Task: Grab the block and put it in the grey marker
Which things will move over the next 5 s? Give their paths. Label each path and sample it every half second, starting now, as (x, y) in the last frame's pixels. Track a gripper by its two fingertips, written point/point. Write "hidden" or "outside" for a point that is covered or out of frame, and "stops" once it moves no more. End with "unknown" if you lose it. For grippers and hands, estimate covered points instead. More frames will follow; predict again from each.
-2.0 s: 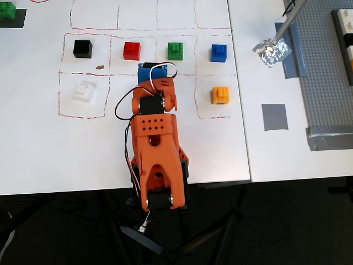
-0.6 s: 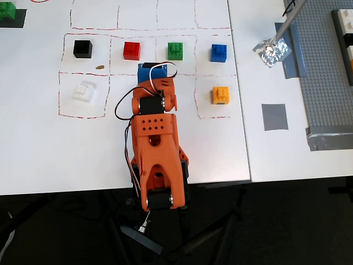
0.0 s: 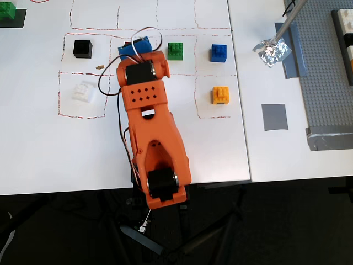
gripper: (138, 60)/(138, 60) (95, 88)/(95, 88) (89, 98)/(97, 78) (91, 100)/(104, 69) (96, 107)/(107, 78) (97, 107)/(104, 83) (97, 105)/(101, 91) (99, 106)/(103, 93) (107, 95)/(114, 80) (150, 68)/(164, 57) (204, 79)/(221, 73)

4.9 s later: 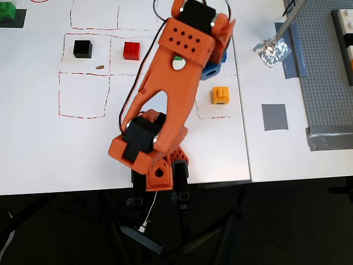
gripper: (193, 76)/(210, 69) (243, 94)/(260, 92) (267, 117)/(282, 117) (266, 120)/(280, 120) (271, 121)/(290, 122) (264, 125)/(298, 127) (260, 98)/(283, 96) (198, 82)/(198, 82) (158, 70)/(158, 70) (152, 76)/(152, 76) (152, 72)/(152, 72)

